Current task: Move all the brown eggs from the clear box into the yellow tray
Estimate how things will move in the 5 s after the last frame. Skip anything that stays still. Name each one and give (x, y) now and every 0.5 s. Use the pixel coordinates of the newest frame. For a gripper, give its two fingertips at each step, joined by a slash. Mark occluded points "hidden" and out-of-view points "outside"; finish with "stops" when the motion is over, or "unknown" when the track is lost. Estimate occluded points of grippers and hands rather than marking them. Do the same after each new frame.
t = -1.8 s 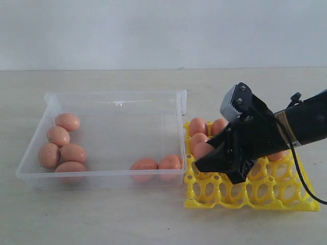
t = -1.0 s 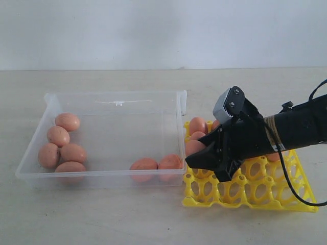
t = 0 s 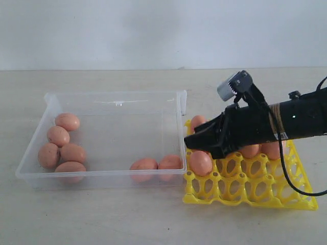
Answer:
brown egg: (73, 154) (73, 154) (73, 154) (73, 154) (73, 154) (77, 151) (77, 145) (60, 119) (27, 85) (27, 70) (108, 80)
robot's right gripper: (186, 142)/(196, 131) (143, 63)/(143, 63) (107, 102)/(107, 102) (67, 128)/(68, 128) (60, 155)/(87, 136) (66, 158)/(89, 140) (67, 154)/(87, 141) (44, 108)/(70, 101) (19, 79)/(47, 67) (7, 71)/(38, 63) (76, 88)/(108, 81)

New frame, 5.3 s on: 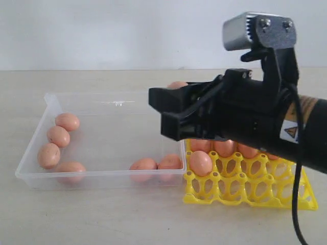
brown egg: (178, 91) (260, 72) (237, 101) (242, 146) (231, 147) (226, 156) (225, 158) stops
robot's right gripper: (149, 95)/(178, 88) (298, 28)/(319, 41) (220, 80)/(228, 81) (221, 141)/(235, 131) (213, 151)/(228, 138) (210, 156)/(224, 144) (205, 156)/(223, 140) (203, 135)/(223, 122) (166, 50)/(167, 49) (170, 99)/(170, 99) (83, 114)/(83, 114)

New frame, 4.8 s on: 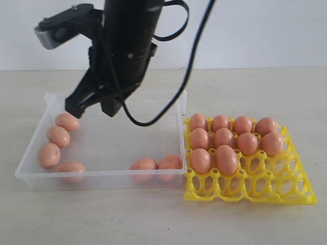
brown egg: (71, 173) (71, 173) (71, 173) (72, 173) (75, 173) (76, 161) (61, 120) (27, 78) hidden hidden (224, 71)
brown egg: (49, 156) (49, 156) (49, 156) (49, 156) (47, 159) (46, 162) stops
brown egg: (67, 122) hidden (67, 122) hidden (65, 124) (63, 128) stops
brown egg: (58, 136) (58, 136) (58, 136) (58, 137) (56, 139) (55, 143) stops
robot's right gripper: (108, 113)/(108, 112) (76, 153)/(87, 139) (64, 158)/(84, 137) (53, 165)/(75, 144) (64, 183)/(83, 162) (69, 182)/(83, 166) (52, 135)/(74, 124) (0, 74)/(30, 67) outside/(6, 30) (209, 70)/(236, 64) outside/(291, 6)

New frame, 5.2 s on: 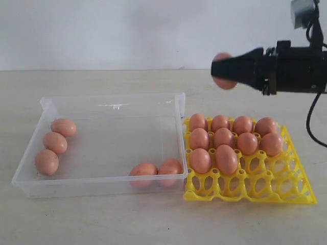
brown egg: (224, 71) (242, 143) (246, 139) (250, 144) (250, 153) (252, 163) (253, 163) (253, 163) (253, 163) hidden hidden
robot's right gripper: (212, 64)/(221, 67) (230, 148)/(244, 143) (236, 142)/(251, 137) (240, 147)/(255, 138) (238, 157)/(253, 148) (233, 156)/(251, 145) (244, 99)/(252, 97) (154, 91)/(154, 90) (71, 107)/(71, 107) (38, 159)/(68, 148) (33, 161)/(65, 153)

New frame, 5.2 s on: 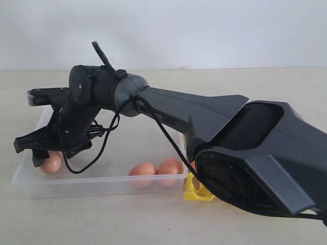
brown egg: (50, 161) (59, 157) (52, 126) (64, 90) (259, 55) (292, 32) (285, 73) (278, 114) (272, 152) (276, 161) (277, 162)
brown egg: hidden hidden (57, 144) (53, 150) (51, 154) (50, 155) (51, 157) (53, 159) stops
brown egg: hidden hidden (45, 163) (47, 170) (48, 179) stops
robot's right gripper: (36, 164)/(68, 156) (41, 167)/(65, 160) (36, 125)/(61, 114) (36, 94)/(61, 79) (262, 45)/(292, 43) (276, 24)/(286, 35) (255, 134)/(269, 132) (272, 146)/(290, 143) (261, 155)/(277, 143) (260, 153)/(279, 140) (255, 134)/(276, 122)

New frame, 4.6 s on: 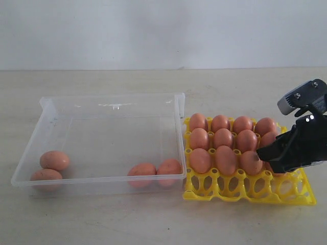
brown egg: (55, 161) (55, 161) (55, 161) (55, 161) (55, 161) (55, 161) (59, 159) (57, 137) (46, 76) (75, 82) (175, 47)
robot's right gripper: (260, 153)/(279, 140) (248, 115)/(269, 104) outside (66, 30)/(66, 30) (71, 106)/(71, 106) (50, 160)/(70, 140) (47, 169)/(67, 148) (51, 168)/(67, 152) (41, 84)/(65, 73) (56, 109)/(83, 94) outside/(195, 6)

